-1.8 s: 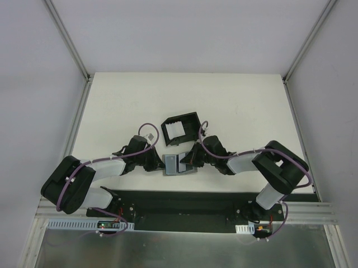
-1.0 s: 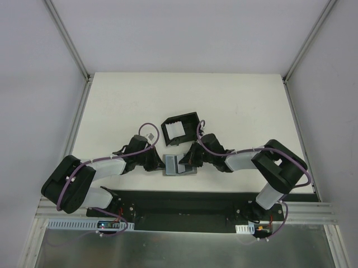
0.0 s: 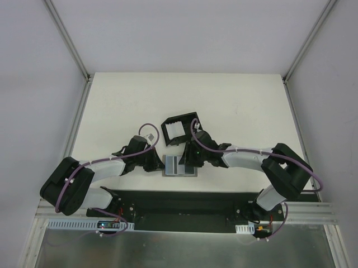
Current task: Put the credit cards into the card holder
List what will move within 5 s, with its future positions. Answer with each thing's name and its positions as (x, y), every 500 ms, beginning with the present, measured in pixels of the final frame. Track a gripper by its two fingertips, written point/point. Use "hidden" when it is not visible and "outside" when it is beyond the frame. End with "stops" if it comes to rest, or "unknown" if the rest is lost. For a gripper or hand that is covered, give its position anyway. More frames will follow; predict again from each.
grey card holder wallet: (180, 166) (179, 165) (178, 166) (176, 167) (173, 168) stops
white card with black stripe: (179, 165) (175, 165) (172, 166) (170, 167) stops
robot's right gripper: (180, 163)/(186, 164) (174, 164)/(178, 164) (173, 164)/(177, 164) (176, 150)/(186, 149) (180, 131)/(192, 131) (180, 127)/(193, 127) (174, 126)/(187, 126) (172, 131)/(184, 131) (176, 129)/(182, 130) (178, 129)/(181, 129) (182, 128)/(183, 129)

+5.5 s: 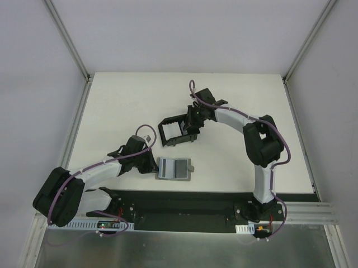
white card with black stripe: (184, 128) (184, 127) (187, 124) (182, 140) (177, 150) (173, 151) (167, 155) stops
robot's right gripper: (184, 129)/(185, 129) (183, 128)/(184, 128) (186, 127)/(186, 127) (190, 126)/(190, 126) (179, 153)/(179, 153) (172, 151)/(172, 151) (166, 153)/(166, 153) stops

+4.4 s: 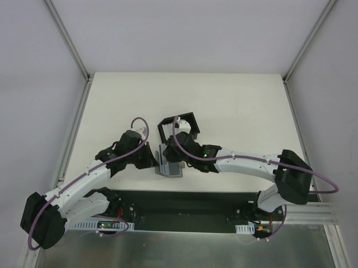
white card with black stripe: (163, 154) (164, 155) (170, 157) (174, 158) (179, 159) (181, 160) (181, 161) (182, 162) (180, 163) (171, 160) (166, 165)
robot's left gripper: (159, 164)/(159, 164) (158, 164)/(158, 164) (158, 164)/(158, 164) (155, 168)/(155, 168) (150, 174)/(150, 173) (152, 171)/(153, 171) stops
robot's right gripper: (164, 153)/(164, 153) (164, 153)/(164, 153) (171, 155)/(171, 155) (174, 152)/(174, 152) (183, 156)/(183, 156) (181, 159)/(181, 159) (182, 159)/(182, 159) (184, 159)/(184, 159) (182, 161)/(182, 161) (171, 155)/(171, 155) (164, 163)/(164, 163)

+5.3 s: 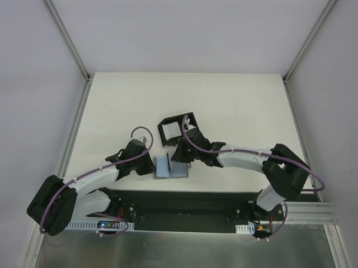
white card with black stripe: (172, 161) (176, 165) (177, 165) (178, 165) (179, 166) (176, 166) (173, 166) (172, 166) (170, 166) (166, 166) (165, 167)
robot's right gripper: (172, 159)/(172, 159) (176, 163)/(176, 163) (177, 163)/(177, 163) (177, 163)/(177, 163) (178, 164)/(178, 164) (175, 164)/(175, 164) (173, 164)/(173, 164) (175, 163)/(180, 164) (170, 165)/(175, 165) (166, 166)/(169, 166) (165, 165)/(171, 165)

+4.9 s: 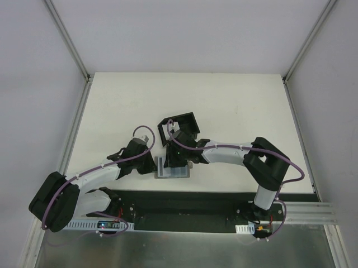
white card with black stripe: hidden hidden hidden hidden hidden hidden hidden (178, 128) (179, 125) (184, 120) (188, 143)
robot's right gripper: (165, 166)/(170, 166) (168, 154)/(179, 153) (176, 145)/(189, 144) (179, 124)/(191, 124) (174, 125)/(186, 125) (170, 131)/(181, 132) (171, 130)/(178, 131) (174, 129)/(177, 129) (178, 127)/(178, 127) (185, 121)/(185, 121) (188, 146)/(188, 146)

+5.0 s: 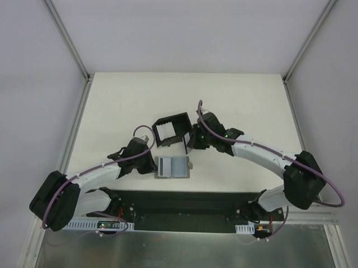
white card with black stripe: (188, 143) (187, 156) hidden hidden hidden (173, 164) (179, 164) (177, 165) stops
robot's right gripper: (188, 145)/(188, 145) (187, 160)/(187, 160) (185, 163)/(185, 163) (181, 162)/(181, 162) (173, 164)/(173, 164) (173, 165)/(173, 165) (176, 164)/(176, 164) (174, 165)/(174, 165) stops

